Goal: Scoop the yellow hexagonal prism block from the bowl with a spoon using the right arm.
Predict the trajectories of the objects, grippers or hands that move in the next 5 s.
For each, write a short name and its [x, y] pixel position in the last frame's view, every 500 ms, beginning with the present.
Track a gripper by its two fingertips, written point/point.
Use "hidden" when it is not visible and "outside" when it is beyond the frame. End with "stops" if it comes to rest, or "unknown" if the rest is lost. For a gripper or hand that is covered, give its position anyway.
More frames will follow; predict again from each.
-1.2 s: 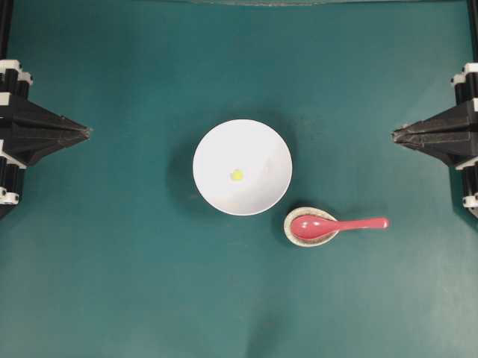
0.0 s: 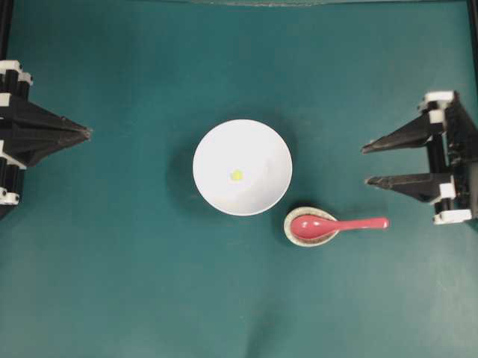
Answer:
red spoon: [336, 226] [336, 226] [336, 226] [336, 226] [336, 226] [332, 223] [328, 219] [312, 199] [291, 178] [278, 175] [267, 172]
robot's right gripper: [375, 193]/[369, 139] [355, 232]/[344, 185] [349, 245]/[342, 202] [354, 246]/[349, 205] [353, 246]/[348, 208] [352, 239]/[349, 213] [352, 238]/[348, 211] [329, 210]/[327, 182] [301, 184]/[302, 158] [285, 184]/[285, 159] [271, 183]/[272, 158]

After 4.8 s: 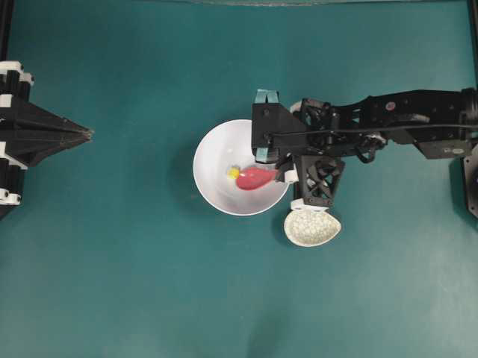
red spoon: [270, 175] [261, 168] [251, 160] [272, 165] [282, 168] [274, 170] [255, 163] [242, 157] [241, 155] [256, 140] [271, 131]
yellow hexagonal block: [234, 173] hidden hidden hidden [243, 172] [238, 171] [219, 163] [211, 158] [210, 156] [223, 137] [243, 128]
robot's right gripper: [279, 185]/[279, 160] [262, 179]/[263, 153] [255, 170]/[257, 145] [273, 171]/[275, 145] [291, 179]/[295, 154] [279, 181]/[283, 156] [255, 171]/[258, 146] [245, 164]/[248, 139] [249, 164]/[252, 138] [271, 153]/[273, 124] [291, 146]/[293, 114]

